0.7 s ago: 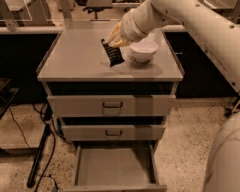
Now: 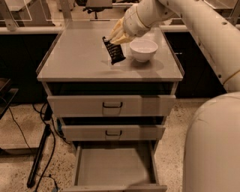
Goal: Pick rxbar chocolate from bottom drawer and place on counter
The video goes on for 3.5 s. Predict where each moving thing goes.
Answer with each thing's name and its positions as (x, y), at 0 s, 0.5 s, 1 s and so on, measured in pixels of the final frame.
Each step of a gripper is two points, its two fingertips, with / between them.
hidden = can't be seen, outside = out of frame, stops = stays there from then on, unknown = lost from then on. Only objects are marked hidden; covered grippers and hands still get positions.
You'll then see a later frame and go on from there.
black chocolate rxbar: (114, 51) (115, 53) (116, 56) (113, 57) (110, 59) (109, 60) (108, 60) (108, 63)
robot gripper: (108, 39)/(111, 42) (109, 41)/(111, 44) (110, 43)/(112, 46) (107, 45)/(109, 48) (105, 47)/(107, 50) (103, 49)/(105, 52) (102, 49)/(105, 52) (102, 44)/(108, 59)

